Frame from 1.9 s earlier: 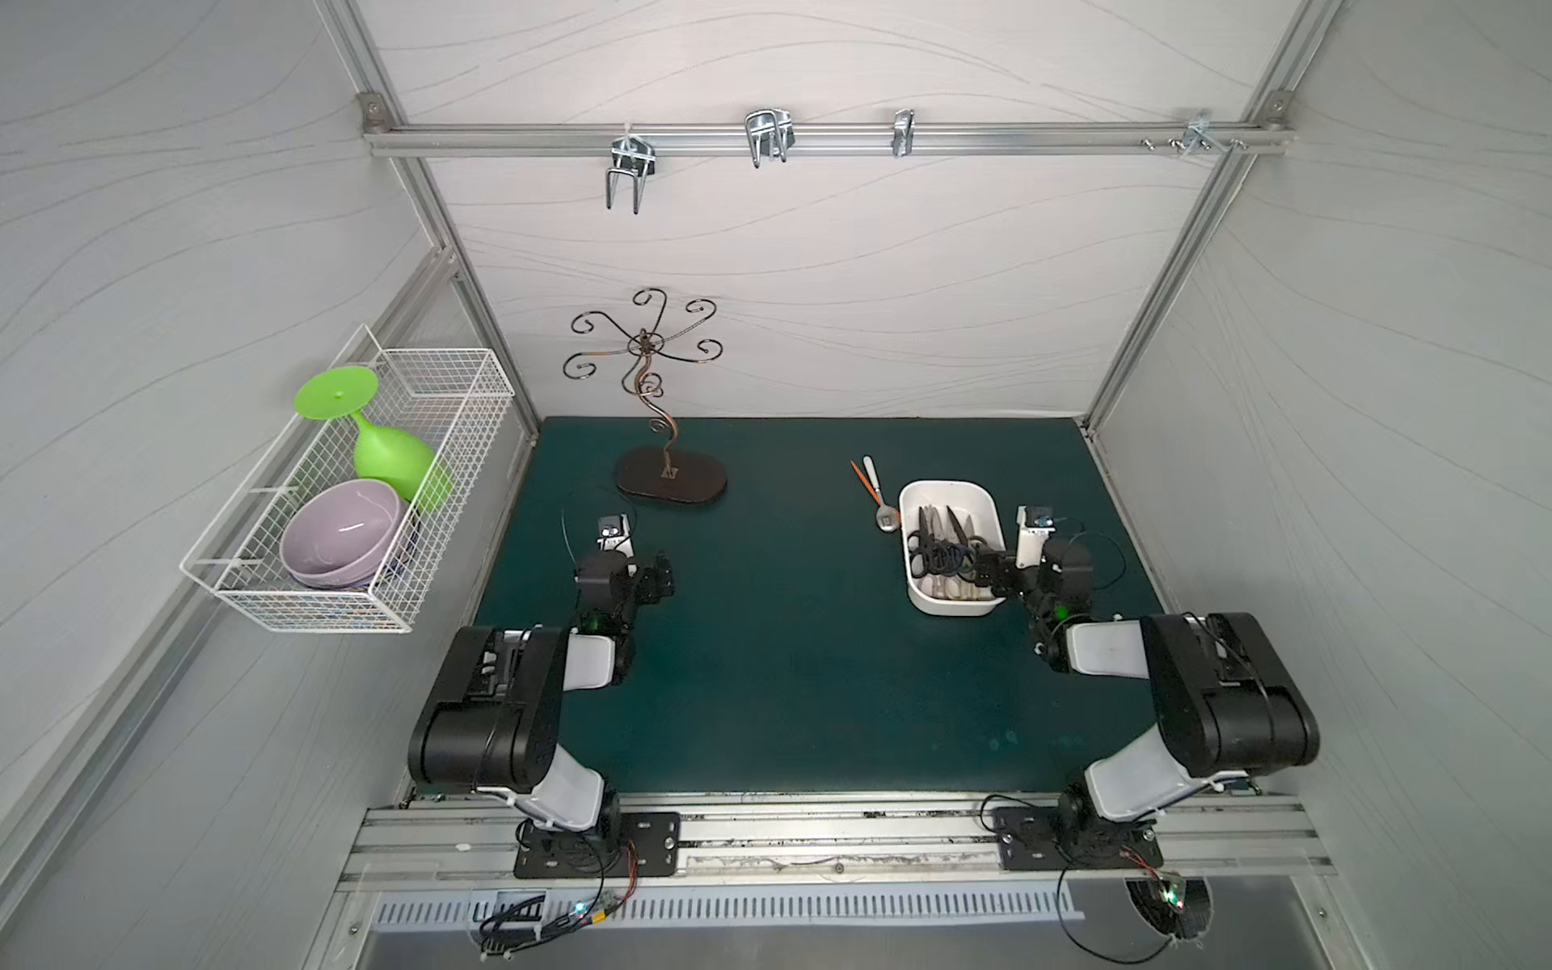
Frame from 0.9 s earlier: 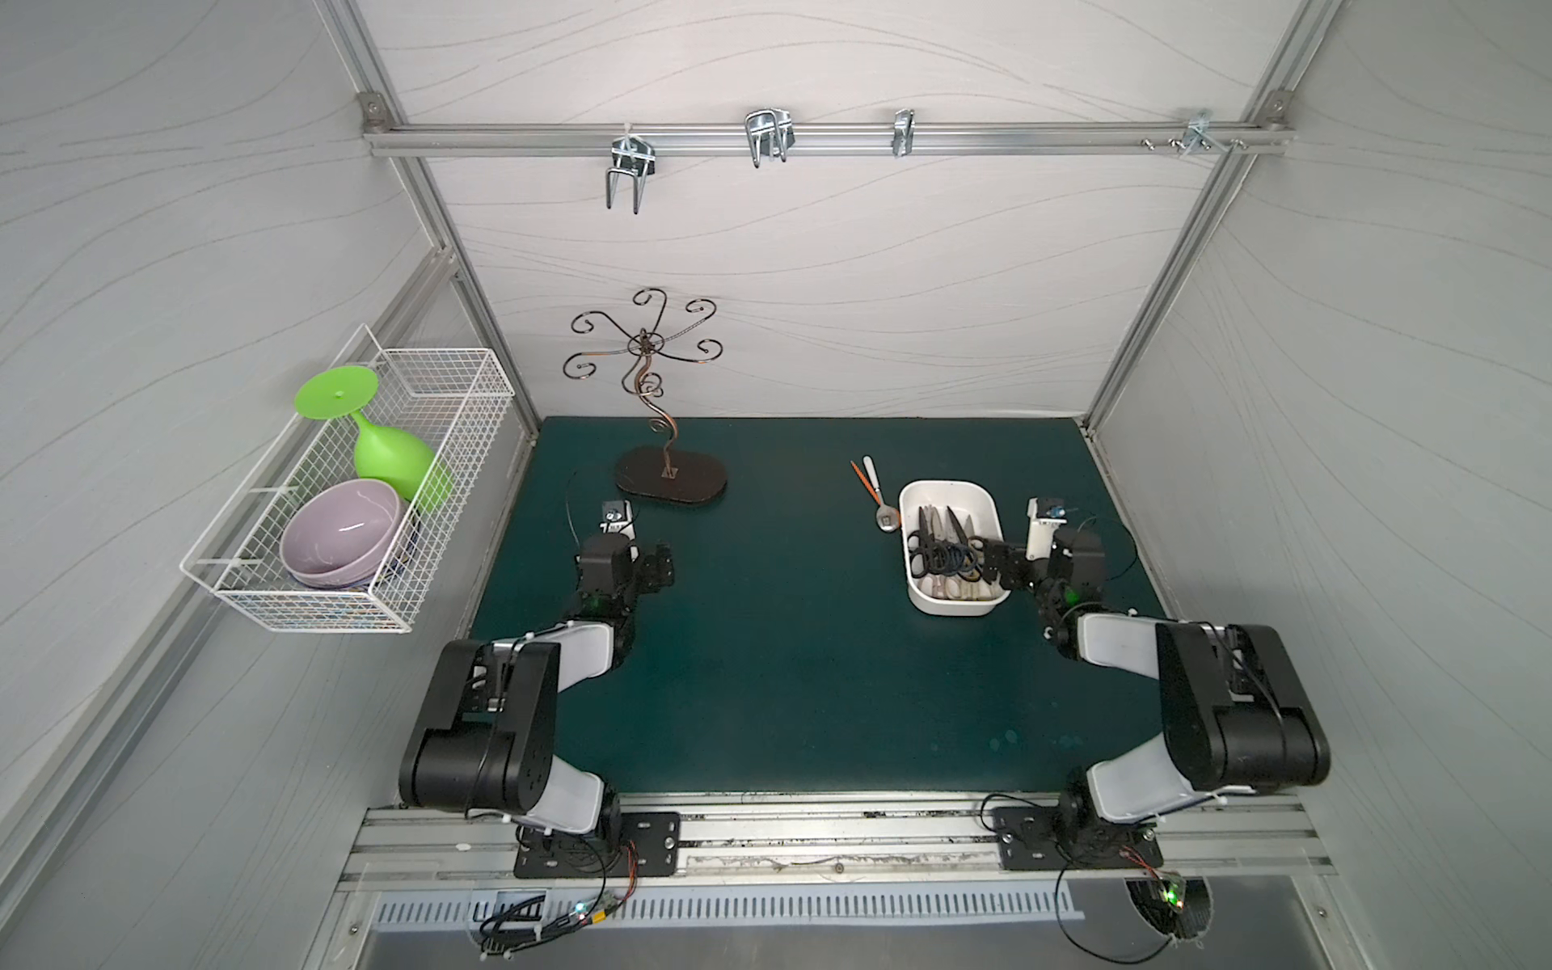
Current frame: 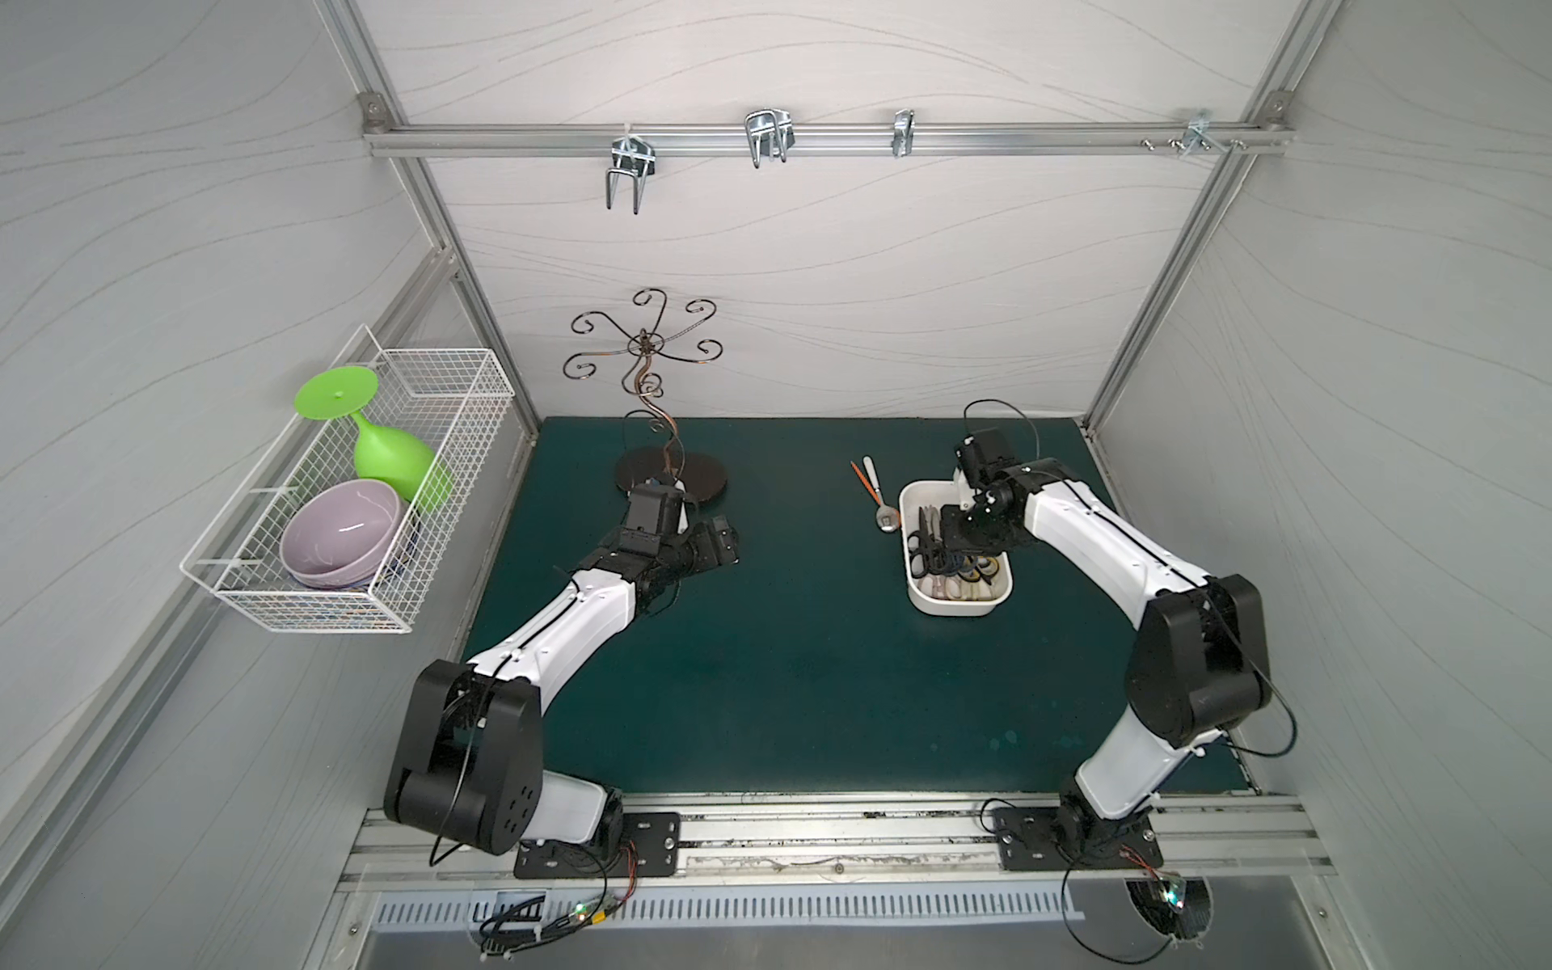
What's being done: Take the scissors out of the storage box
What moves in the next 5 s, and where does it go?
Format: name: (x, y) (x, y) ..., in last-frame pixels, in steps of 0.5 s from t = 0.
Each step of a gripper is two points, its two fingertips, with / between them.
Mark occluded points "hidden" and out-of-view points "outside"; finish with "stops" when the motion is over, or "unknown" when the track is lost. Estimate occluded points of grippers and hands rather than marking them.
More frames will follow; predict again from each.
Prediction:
all-black scissors: (926, 543) (926, 543) (926, 543) (926, 543) (926, 543) (926, 541) (936, 519) (905, 538) (863, 550) stops
left gripper: (730, 526)/(737, 560) (742, 538)/(747, 565) (744, 538)/(749, 565) (744, 538)/(749, 565) (744, 538)/(749, 565) (747, 541)/(752, 565) (761, 538)/(759, 555) (803, 526)/(795, 553) (839, 541)/(822, 567) (844, 550)/(827, 572) (846, 552)/(839, 562)
right gripper: (943, 519)/(946, 546) (924, 536)/(934, 560) (922, 540)/(934, 560) (922, 546)/(934, 560) (924, 550)/(934, 559) (926, 548)/(934, 555) (938, 526)/(943, 536) (912, 543)/(914, 553) (873, 555)/(875, 563) stops

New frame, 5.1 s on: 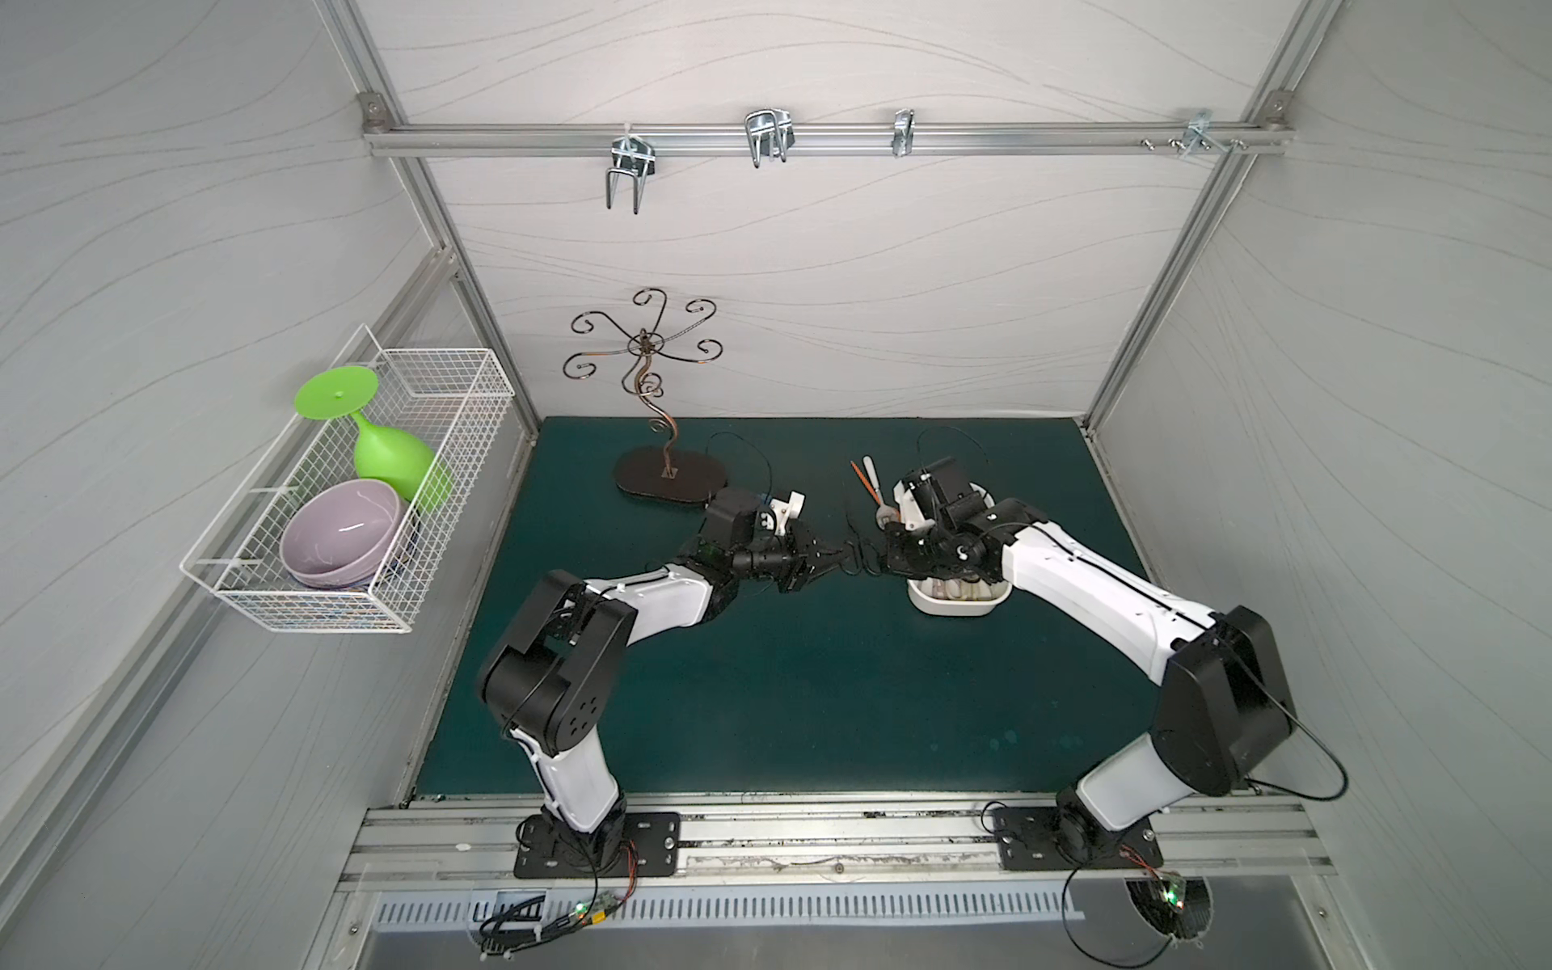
all-black scissors: (858, 550) (854, 560) (742, 570) (709, 574) (689, 579) stops
left gripper: (846, 553)/(841, 560) (844, 563)/(841, 570) (737, 570)/(735, 577) (704, 571)/(701, 579) (684, 574)/(681, 581) (682, 569)/(672, 592) (672, 533)/(656, 557) (716, 518)/(695, 546) (774, 511)/(748, 544) (793, 512)/(764, 543) (793, 512)/(764, 543)
right gripper: (871, 550)/(873, 565) (871, 526)/(873, 553) (895, 529)/(902, 555) (895, 530)/(902, 557) (895, 529)/(902, 556) (895, 529)/(902, 555) (908, 531)/(914, 557) (922, 532)/(928, 558) (936, 533)/(943, 558) (939, 542)/(949, 563) (941, 549)/(951, 562)

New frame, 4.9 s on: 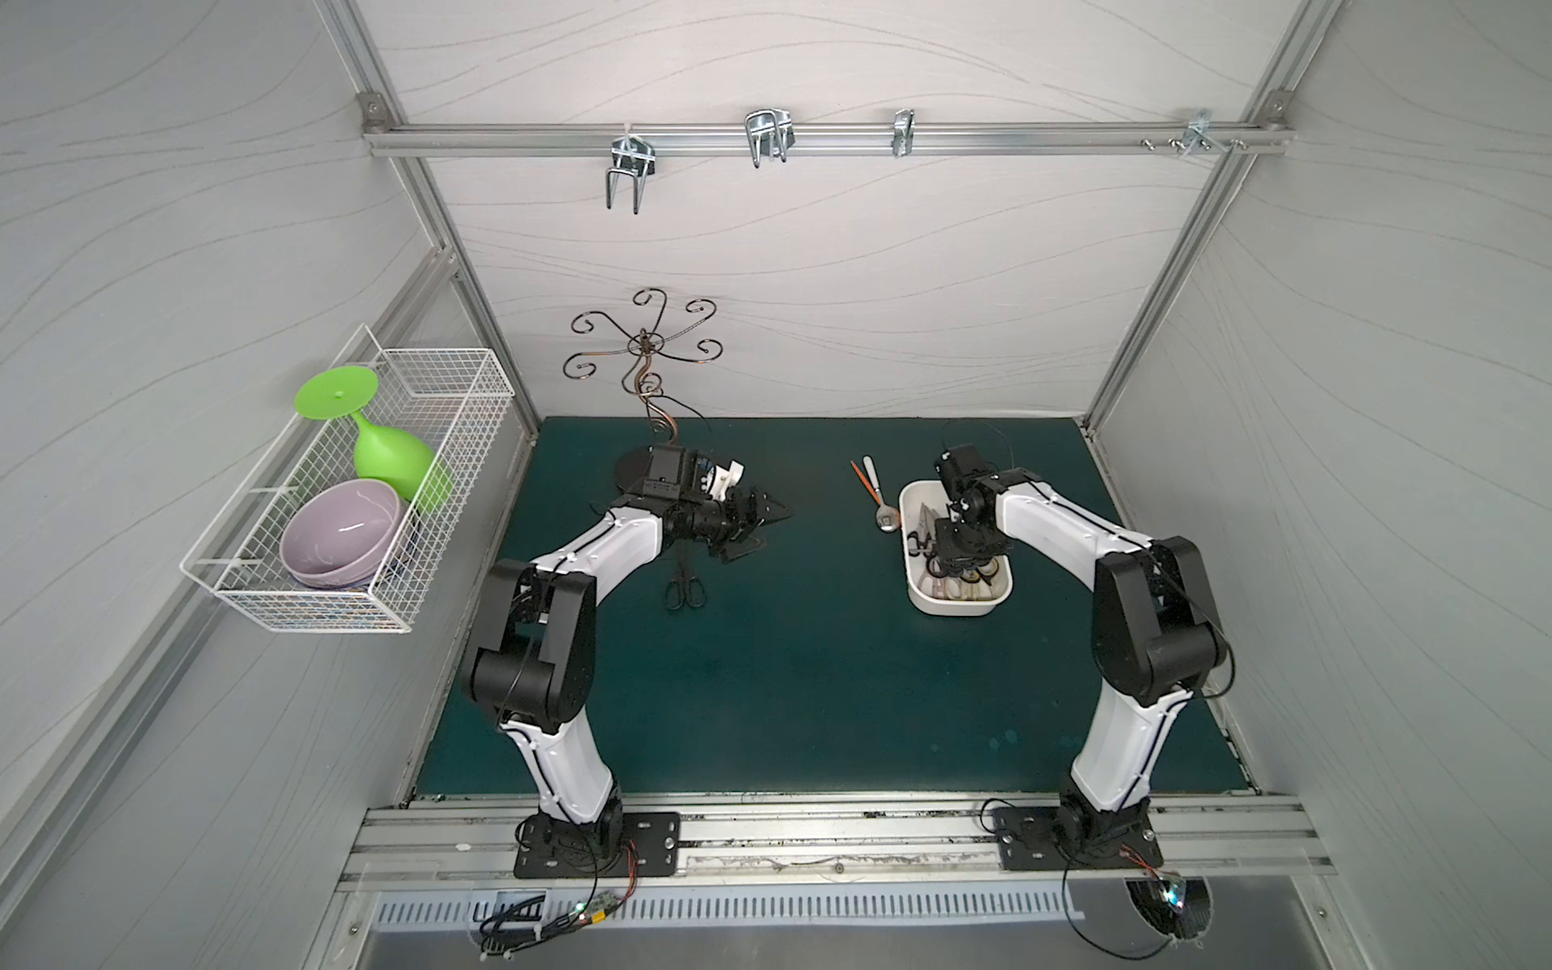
black-handled scissors with silver blades: (943, 548) (941, 548) (939, 542) (937, 527) (891, 539) (871, 542) (865, 539) (850, 541) (804, 553) (777, 568) (754, 584)
left gripper: (793, 512)/(764, 543) (793, 512)/(764, 543) (793, 512)/(766, 543) (816, 517)/(792, 551) (849, 533)/(829, 565) (860, 541)/(845, 566) (862, 547)/(853, 561) (846, 552)/(841, 560) (808, 563)/(803, 570) (782, 578)/(777, 585) (759, 594)/(754, 601)
right gripper: (941, 548)/(951, 563) (943, 553)/(951, 560) (943, 547)/(949, 554) (945, 534)/(948, 543) (903, 549)/(906, 558) (884, 552)/(887, 561) (880, 548)/(882, 561) (886, 538)/(889, 559) (893, 524)/(898, 550) stops

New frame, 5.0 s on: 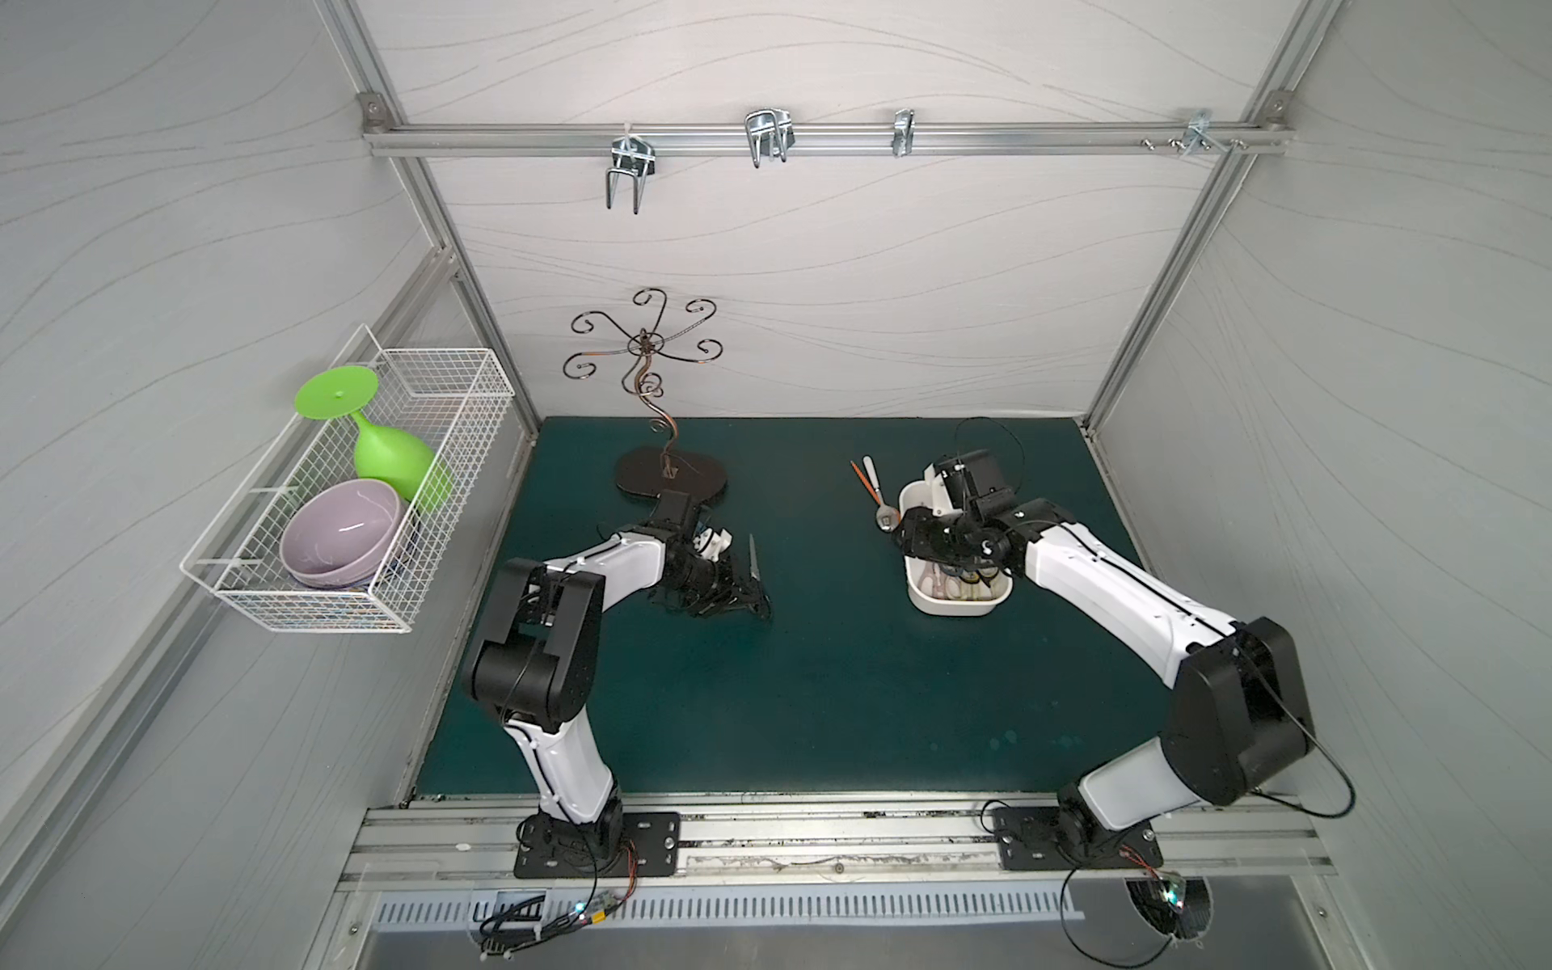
blue-handled scissors: (953, 550) (953, 550) (953, 550) (953, 550) (953, 550) (953, 550) (953, 550) (953, 547) (955, 538) (940, 517) (885, 521)
left gripper: (759, 594)/(754, 601) (759, 592)/(744, 611) (744, 575)/(723, 599) (770, 516)/(748, 544) (814, 537)/(790, 568) (817, 538)/(793, 570) (817, 538)/(793, 570) (817, 538)/(793, 570) (817, 538)/(793, 570) (837, 527)/(816, 558) (868, 526)/(851, 560)
right gripper: (895, 526)/(900, 553) (897, 526)/(902, 553) (912, 524)/(917, 550) (948, 519)/(951, 546) (955, 519)/(960, 546) (955, 533)/(965, 557) (957, 544)/(967, 559) (960, 550)/(966, 558) (962, 545)/(967, 552) (951, 526)/(954, 535) (900, 533)/(902, 543)

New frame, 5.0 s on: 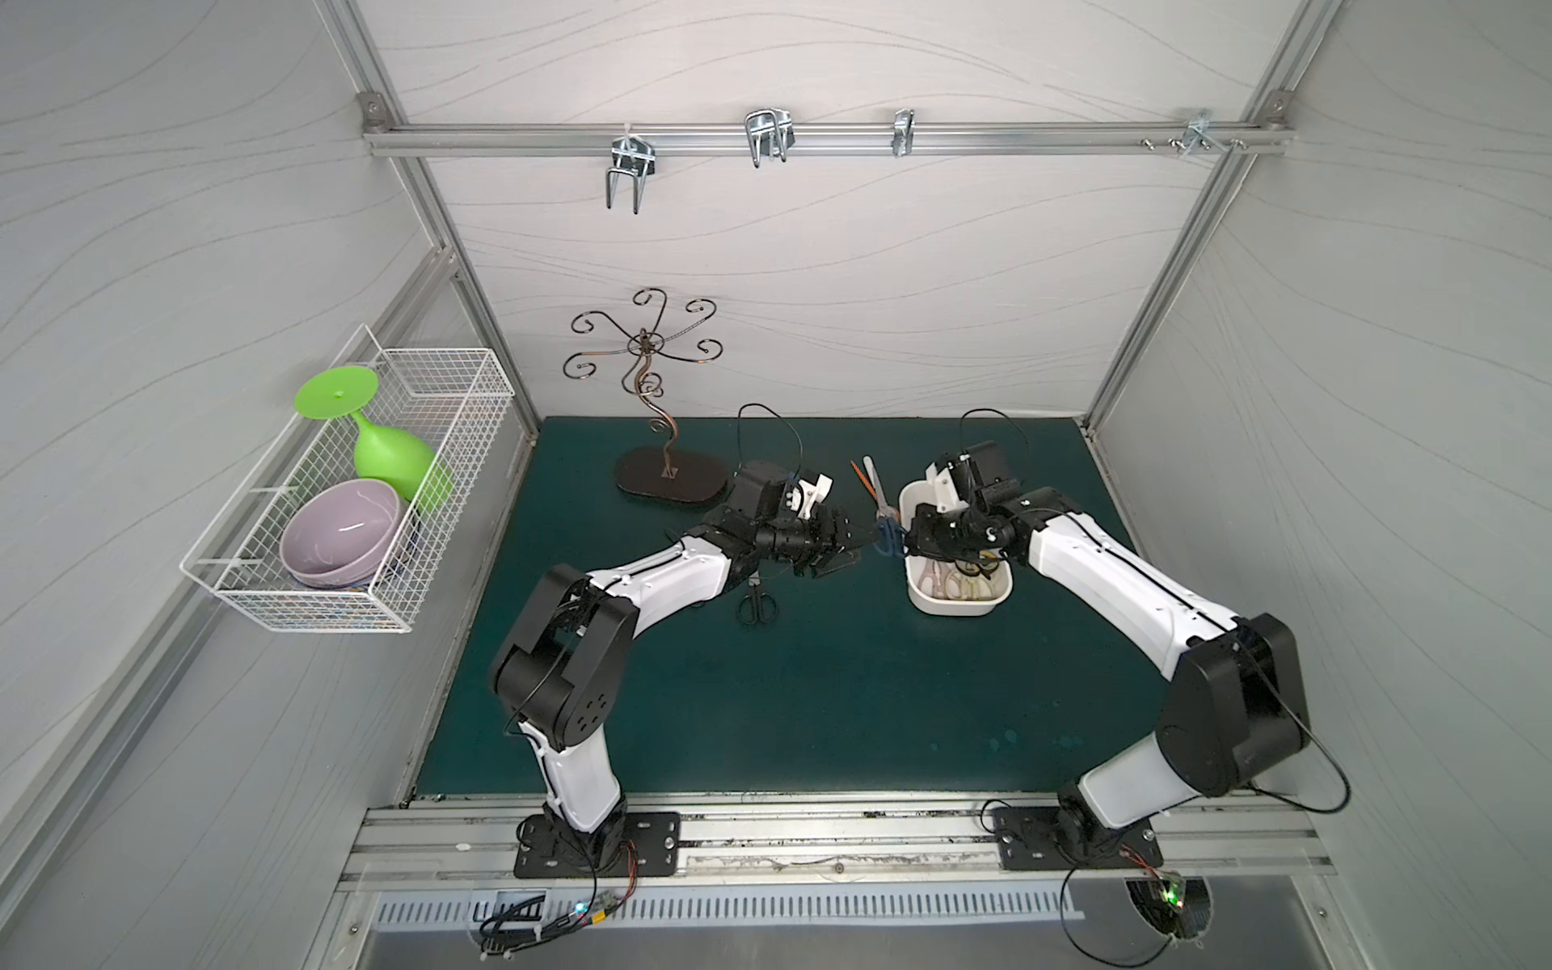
blue-handled scissors: (885, 521) (878, 521) (875, 519) (860, 531) (833, 543) (822, 577) stops
left gripper: (868, 526)/(851, 560) (875, 531)/(861, 555) (871, 536)/(866, 543) (857, 547)/(852, 554) (829, 558)/(824, 565) (820, 589)/(814, 597) (820, 587)/(808, 609) (809, 572)/(790, 598) (818, 531)/(803, 555) (834, 531)/(815, 555) (834, 535)/(813, 559)
right gripper: (900, 533)/(902, 543) (892, 533)/(895, 543) (892, 526)/(897, 548) (920, 514)/(928, 536) (934, 510)/(943, 531) (931, 514)/(943, 536) (931, 514)/(943, 536) (935, 516)/(945, 538) (947, 523)/(953, 549) (936, 543)/(951, 567) (945, 532)/(956, 555)

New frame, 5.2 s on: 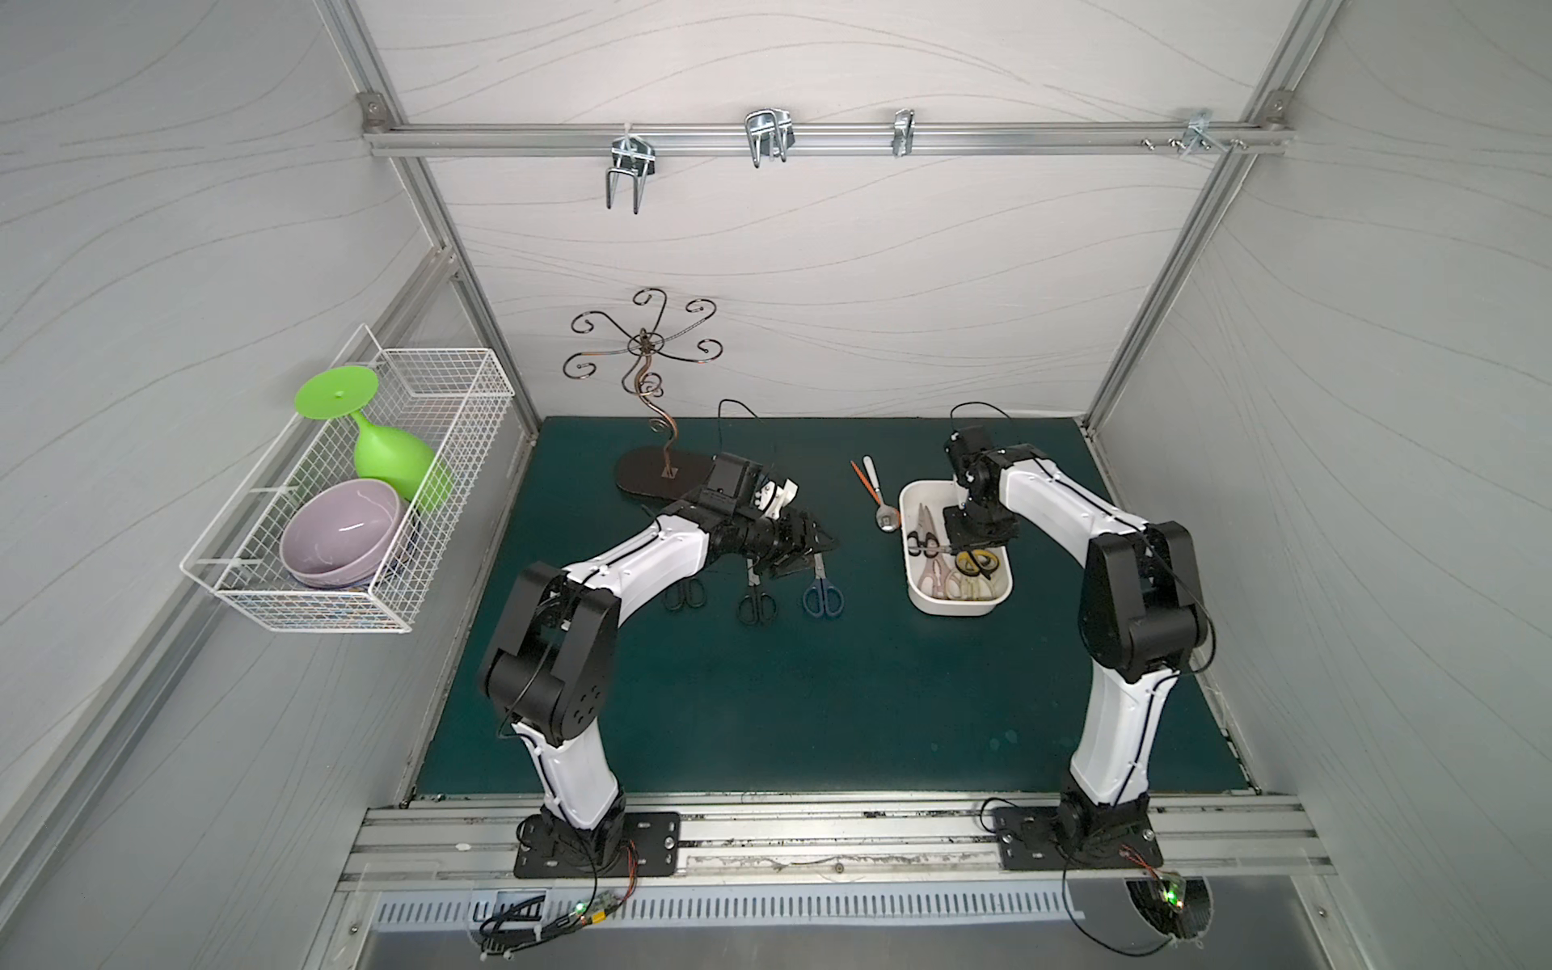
yellow-and-black scissors: (970, 548) (968, 554) (963, 555) (963, 555) (963, 555) (963, 553) (944, 547) (909, 536) (887, 531) stops
left gripper: (834, 536)/(812, 560) (834, 538)/(812, 563) (832, 538)/(810, 563) (832, 538)/(810, 563) (832, 538)/(810, 563) (832, 538)/(810, 563) (840, 536)/(820, 562) (854, 531)/(838, 561) (871, 530)/(855, 560) (873, 539)/(864, 554) (871, 541)/(868, 548)
right gripper: (948, 529)/(958, 550) (947, 546)/(959, 566) (945, 540)/(957, 562) (958, 538)/(970, 561) (958, 552)/(972, 570) (962, 561)/(970, 570) (947, 557)/(953, 565) (918, 548)/(922, 557) (899, 543)/(901, 553) (892, 542)/(895, 553) (888, 536)/(892, 555)

